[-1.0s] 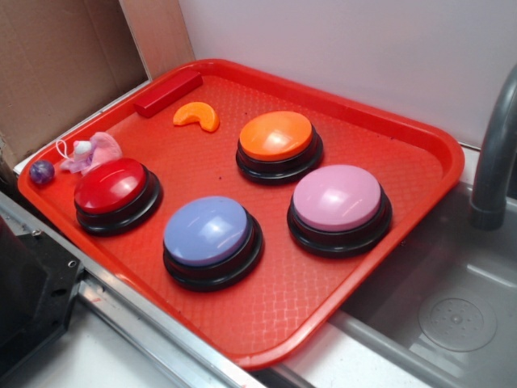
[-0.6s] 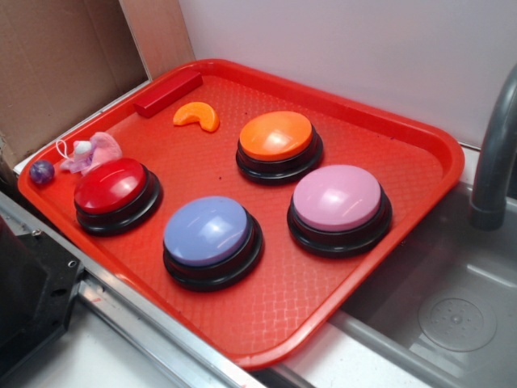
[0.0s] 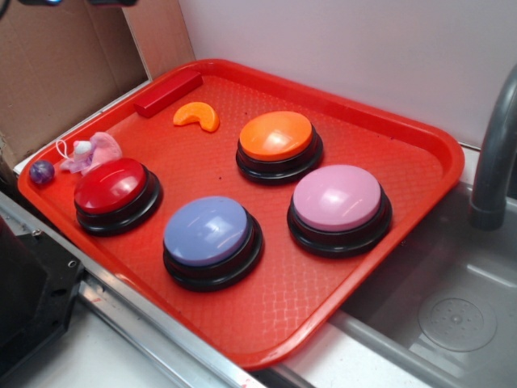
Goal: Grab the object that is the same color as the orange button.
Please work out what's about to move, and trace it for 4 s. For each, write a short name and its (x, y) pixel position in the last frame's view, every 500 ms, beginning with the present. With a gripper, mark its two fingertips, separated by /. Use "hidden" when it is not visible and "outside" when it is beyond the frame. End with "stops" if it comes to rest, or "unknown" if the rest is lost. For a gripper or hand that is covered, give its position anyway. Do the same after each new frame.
orange crescent-shaped toy slice: (196, 116) (196, 116) (196, 116) (196, 116) (200, 115) (204, 113) (206, 112) (195, 81) (183, 18)
robot's right gripper: (65, 4)/(126, 4) (146, 54)/(208, 42) (174, 90)/(227, 72) (183, 117)/(231, 99) (187, 123)/(234, 105) (199, 119)/(224, 108) (197, 118)/(223, 108) (187, 83)/(214, 76) (181, 23)/(213, 15)

